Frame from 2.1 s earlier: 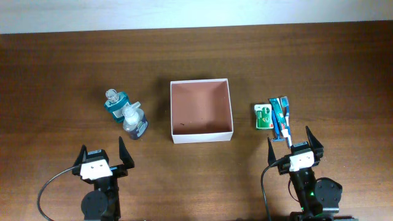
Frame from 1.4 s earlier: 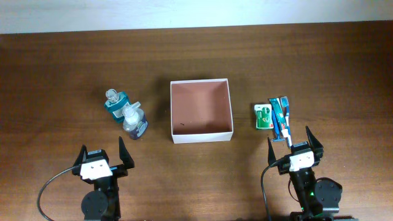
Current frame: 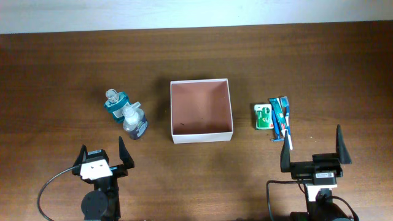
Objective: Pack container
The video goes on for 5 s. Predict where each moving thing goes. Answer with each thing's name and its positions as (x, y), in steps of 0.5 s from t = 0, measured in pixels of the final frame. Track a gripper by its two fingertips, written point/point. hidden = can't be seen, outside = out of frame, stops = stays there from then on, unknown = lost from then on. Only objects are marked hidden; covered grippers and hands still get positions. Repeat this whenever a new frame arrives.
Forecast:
robot's right gripper: (288, 131)/(332, 127) (273, 132)/(310, 122) (258, 143)/(289, 125) (249, 154)/(275, 132) (248, 155)/(273, 133) (259, 143)/(289, 128) (270, 123)/(300, 118) (264, 106)/(291, 107) (253, 115)/(281, 113) (249, 113)/(277, 114) (247, 115)/(273, 115)

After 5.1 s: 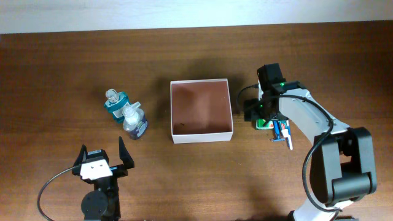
robot's right gripper: (248, 115)/(272, 114) (248, 115)/(270, 114) (248, 122)/(268, 122) (245, 125)/(263, 126) (248, 125)/(265, 127) (246, 119)/(268, 121) (251, 120)/(263, 123) (254, 123)/(264, 125) (248, 108)/(259, 109) (216, 107)/(228, 106) (205, 115)/(215, 114)

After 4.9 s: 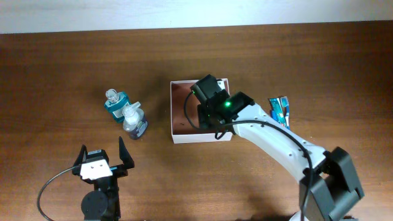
robot's right gripper: (206, 115)/(216, 114) (206, 115)/(216, 113) (209, 118)/(218, 117) (205, 115)/(222, 111) (238, 95)/(258, 93) (262, 111)/(277, 110) (267, 125)/(279, 125) (272, 127)/(279, 127) (272, 125)/(278, 125) (271, 127)/(277, 126) (270, 128)/(277, 128)

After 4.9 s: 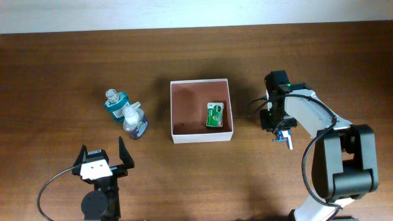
blue razor: (277, 126) (275, 126) (275, 128) (264, 111) (247, 102) (232, 107) (216, 112) (213, 113) stops
robot's right gripper: (270, 129)/(277, 128) (270, 130)/(276, 129) (272, 129)/(273, 129) (268, 113)/(268, 113) (228, 101)/(228, 101) (211, 105)/(211, 105) (211, 112)/(211, 112) (208, 115)/(216, 114) (208, 99)/(221, 97) (255, 93)/(269, 93) (269, 99)/(282, 99)

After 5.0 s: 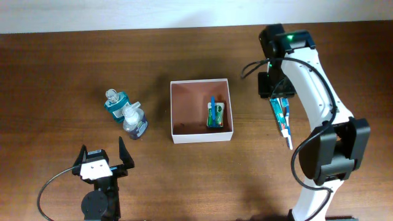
teal toothpaste tube: (279, 117) (279, 117) (278, 118) (276, 118) (275, 115) (267, 108) (246, 105) (226, 102) hidden hidden hidden
robot's right gripper: (267, 98)/(281, 98) (273, 118)/(285, 118) (270, 132)/(282, 131) (273, 130)/(278, 130) (276, 130)/(276, 130) (263, 112)/(264, 112) (227, 102)/(228, 102) (213, 110)/(214, 110) (216, 114)/(216, 114) (216, 114)/(218, 114) (216, 117)/(218, 117)

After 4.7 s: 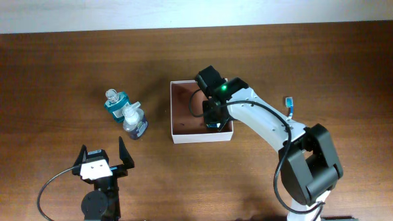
blue razor: (213, 113) (212, 114) (212, 114) (205, 119) (198, 125) stops
robot's right gripper: (216, 117)/(218, 116) (216, 118)/(217, 118) (215, 118)/(217, 118) (214, 120)/(218, 119) (210, 114)/(216, 113) (241, 99)/(248, 99) (282, 103)/(290, 104) (280, 121)/(294, 122) (281, 119)/(295, 122) (283, 119)/(290, 120) (284, 120)/(289, 121)

